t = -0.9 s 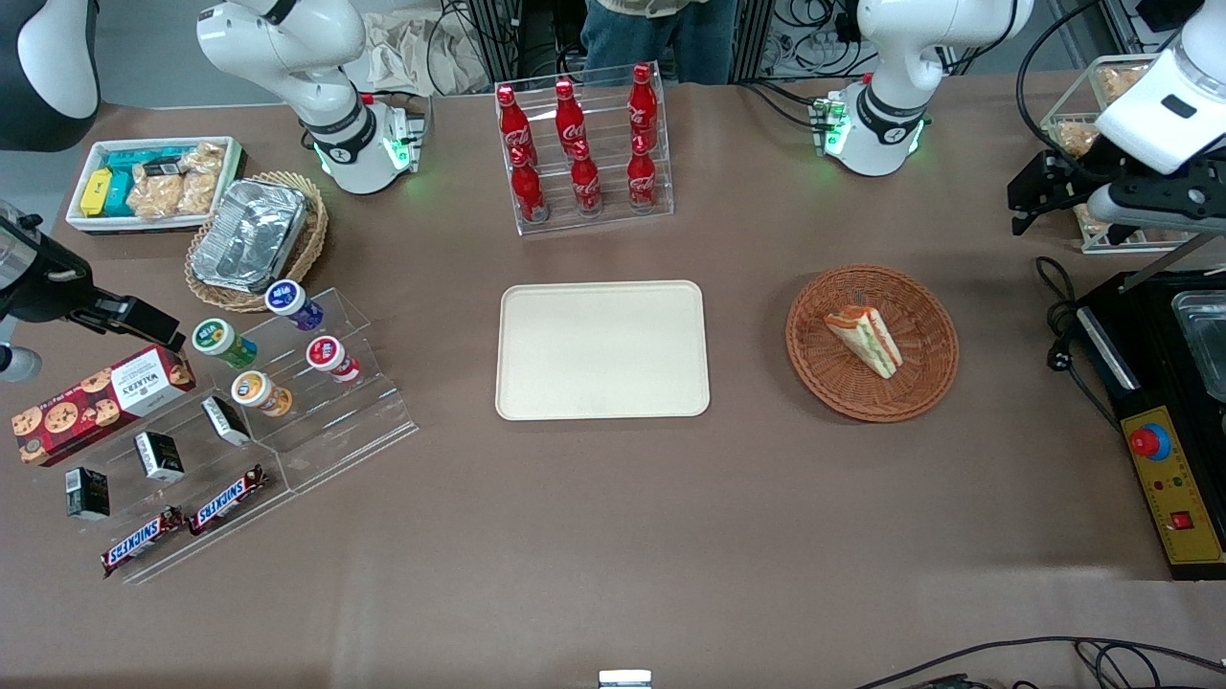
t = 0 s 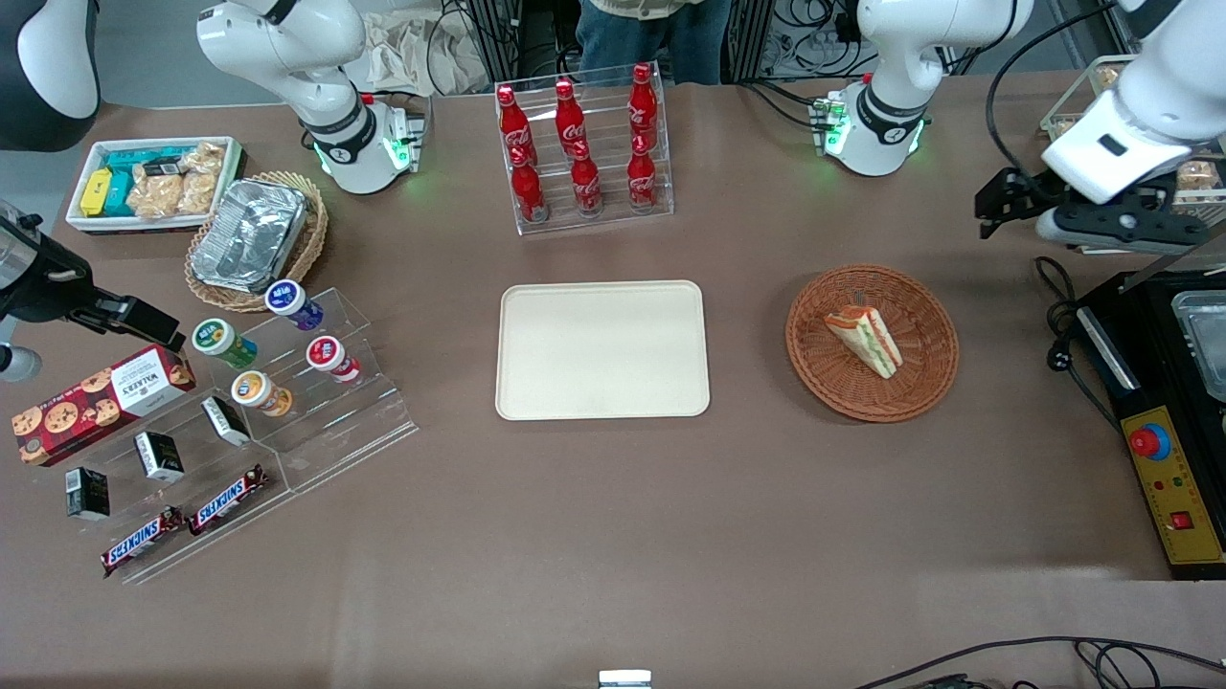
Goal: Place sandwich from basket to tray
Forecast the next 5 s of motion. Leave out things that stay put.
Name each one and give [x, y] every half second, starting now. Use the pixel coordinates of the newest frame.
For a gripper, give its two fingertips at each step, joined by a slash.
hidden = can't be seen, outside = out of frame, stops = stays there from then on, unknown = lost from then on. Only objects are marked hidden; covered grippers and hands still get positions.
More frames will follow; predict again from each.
wrapped triangular sandwich: [866, 339] [866, 339] [866, 339] [866, 339] [866, 339] [866, 341] [865, 341] [898, 329] [943, 308] [883, 301] [747, 320]
gripper: [983, 232]/[1061, 242] [927, 252]/[988, 252] [904, 290]/[955, 269] [870, 331]/[909, 299] [855, 339]/[889, 309] [848, 343]/[877, 317] [850, 336]/[858, 329] [888, 318]/[895, 313] [954, 282]/[964, 278] [876, 269]/[887, 268] [731, 278]/[741, 278]

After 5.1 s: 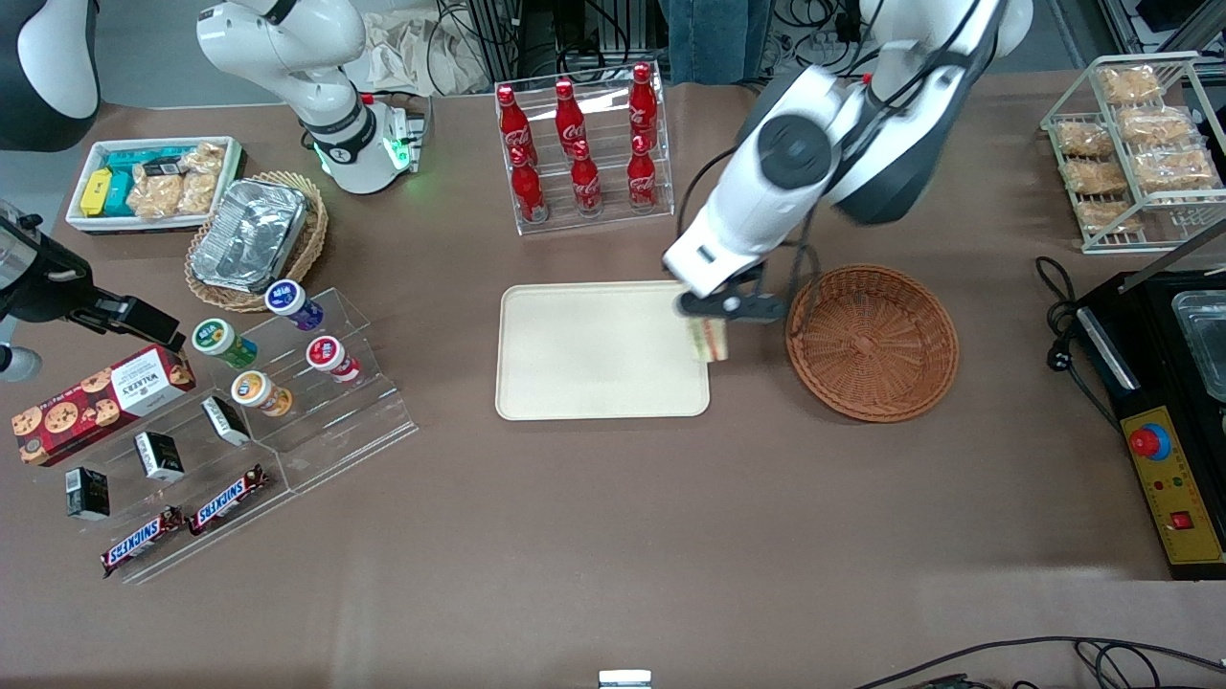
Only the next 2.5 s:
wrapped triangular sandwich: [707, 327] [665, 356] stops
gripper: [695, 287]/[705, 288] [651, 324]/[660, 324] [654, 333]/[665, 333] [679, 347]/[727, 349] [803, 338]/[866, 353] [932, 311]/[1003, 337]

